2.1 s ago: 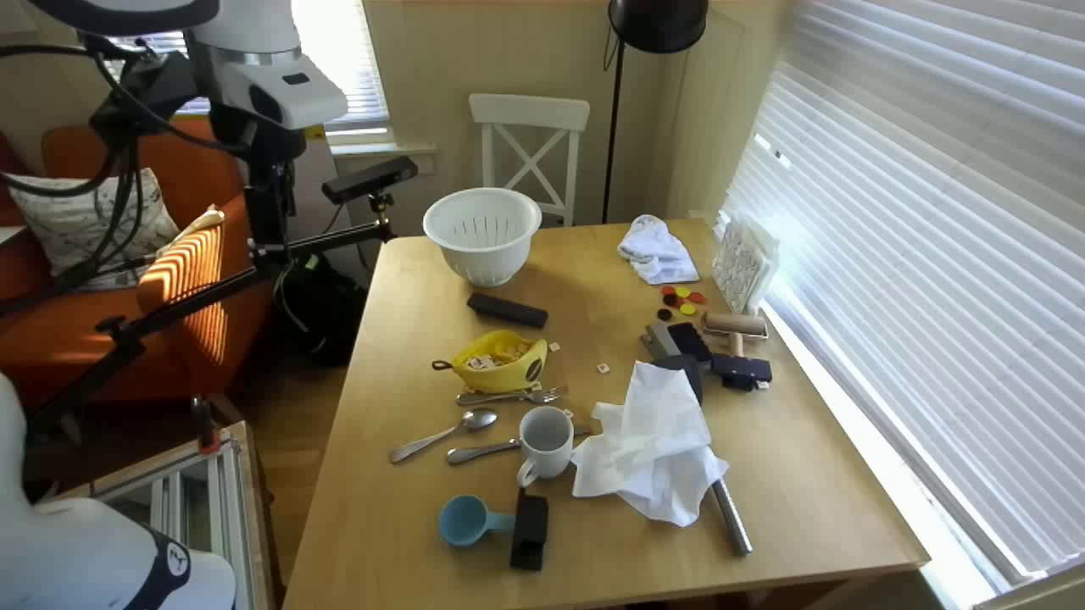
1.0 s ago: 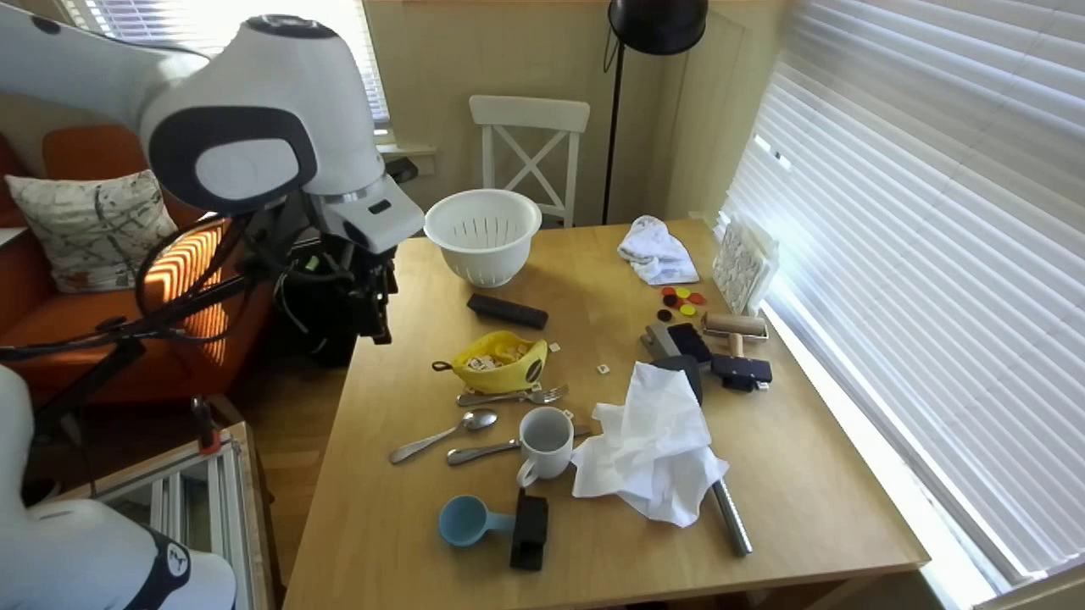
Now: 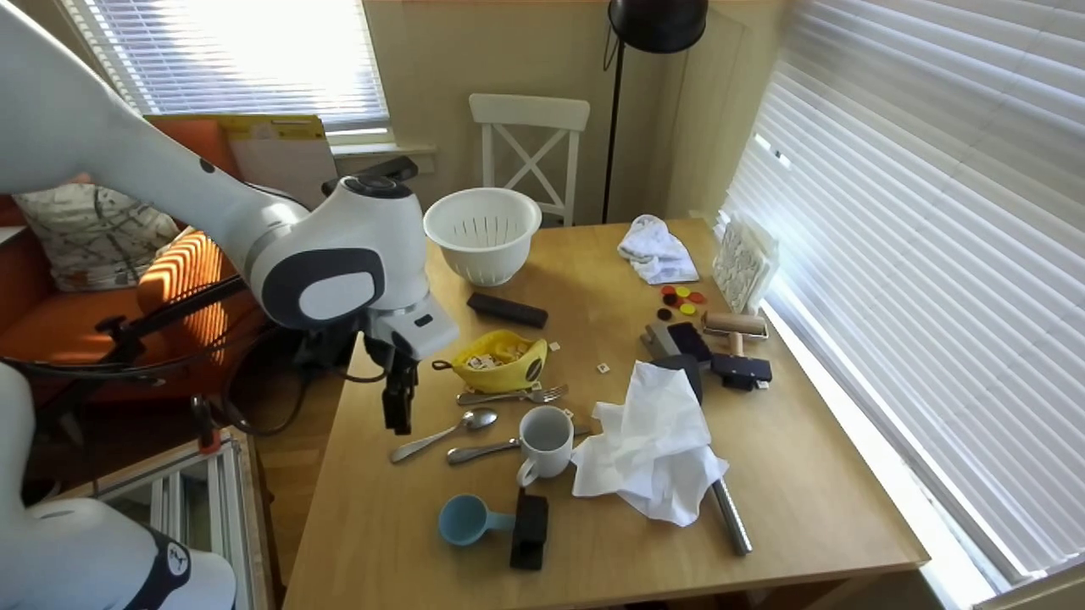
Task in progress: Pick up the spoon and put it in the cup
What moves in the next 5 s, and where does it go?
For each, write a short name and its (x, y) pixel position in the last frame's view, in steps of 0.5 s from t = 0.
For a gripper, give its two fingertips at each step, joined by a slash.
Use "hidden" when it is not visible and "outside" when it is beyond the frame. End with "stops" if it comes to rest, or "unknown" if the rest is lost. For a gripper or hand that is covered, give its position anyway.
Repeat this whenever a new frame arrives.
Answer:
gripper: (405, 430)/(412, 386) (430, 433)/(431, 392) (430, 417)/(425, 378) (420, 441)/(417, 402) (438, 442)/(430, 403) (444, 436)/(436, 408) (443, 439)/(436, 415) (442, 426)/(440, 418) (442, 426)/(441, 420) (438, 430)/(437, 423) (431, 423)/(430, 417)

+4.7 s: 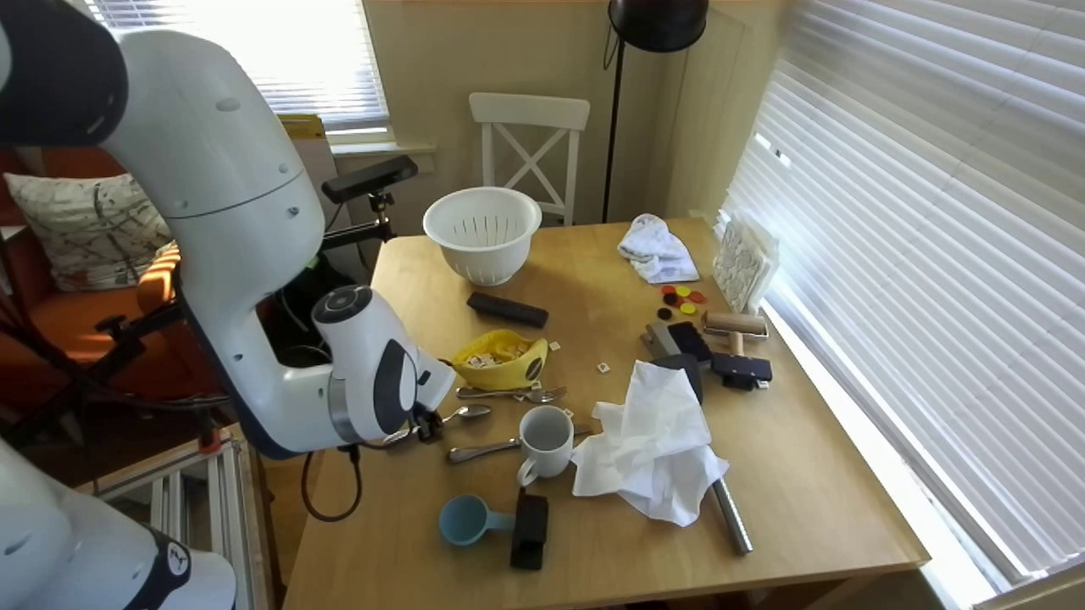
gripper: (437, 428)/(435, 422) (428, 422)/(427, 416) (427, 424)/(427, 418) (427, 421)/(426, 414) (426, 431)/(427, 409) (435, 432)/(438, 403) (446, 414)/(446, 408) (442, 403)/(442, 402) (434, 407)/(434, 401) (433, 419)/(433, 406) (435, 420)/(435, 411)

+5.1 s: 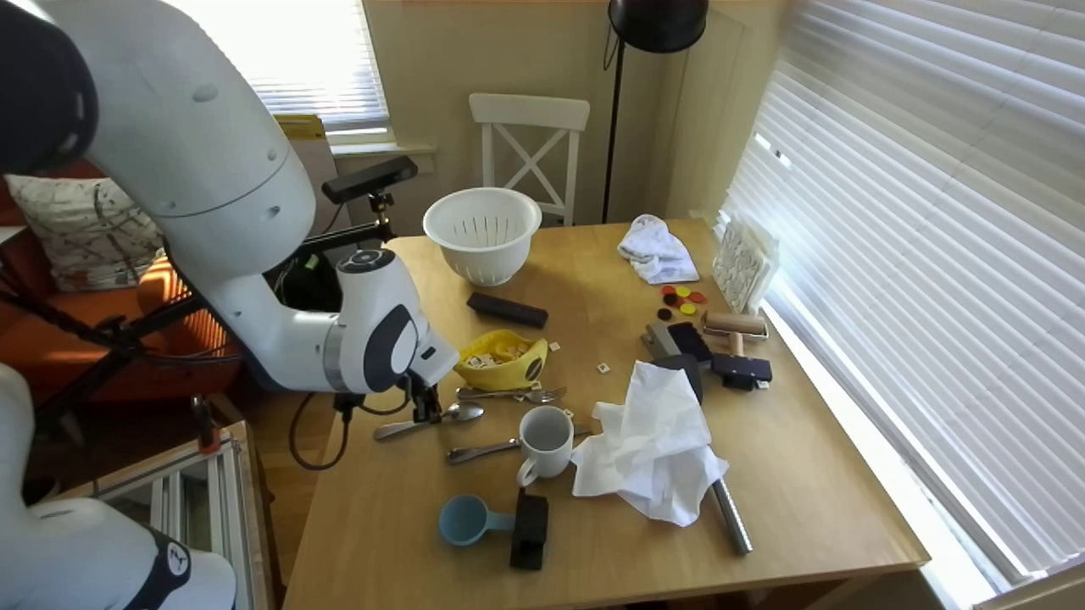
silver spoon: (431, 422) (431, 422) (431, 421) (432, 420) (427, 424) (438, 427) (448, 435) (457, 443) (470, 452) (485, 429) (483, 437)
gripper: (436, 421)/(436, 412) (438, 422)/(438, 411) (441, 421)/(441, 412) (442, 418)/(442, 415) (437, 422)/(437, 419) (452, 430)/(453, 426) (442, 405)/(442, 401) (441, 417)/(440, 413) (491, 449)/(489, 445) (501, 423)/(498, 420) (495, 441)/(492, 437)

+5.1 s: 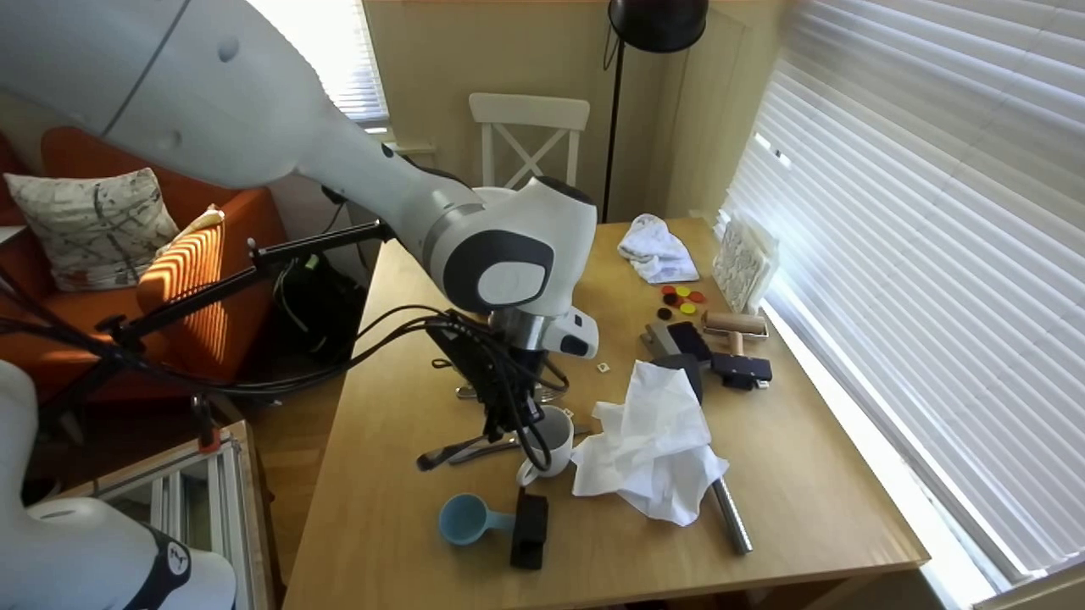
silver spoon: (483, 439) (489, 441) (498, 449) (512, 445) (520, 442) (525, 440) (528, 439) (517, 434) (512, 430) (510, 422) (510, 409)
white mug: (546, 444) (546, 444) (546, 444) (546, 444) (546, 444) (546, 444) (546, 444) (535, 432) (531, 427) stops
gripper: (496, 441)/(493, 437) (500, 442)/(497, 438) (510, 450)/(506, 447) (525, 448)/(521, 445) (531, 442)/(527, 439) (536, 441)/(532, 438) (539, 440)/(535, 437) (519, 433)/(516, 430) (522, 432)/(517, 427) (542, 433)/(517, 409) (544, 425)/(518, 399)

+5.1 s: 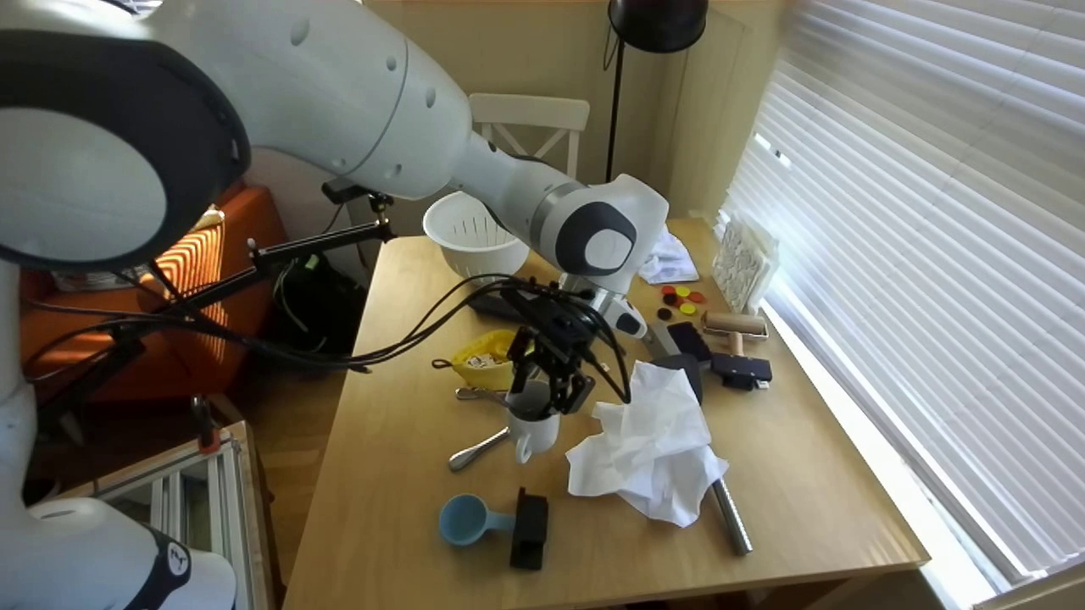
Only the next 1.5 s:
gripper: (542, 424)/(517, 397) (544, 433)/(524, 410) (540, 426)/(538, 424) (538, 402)/(537, 400)

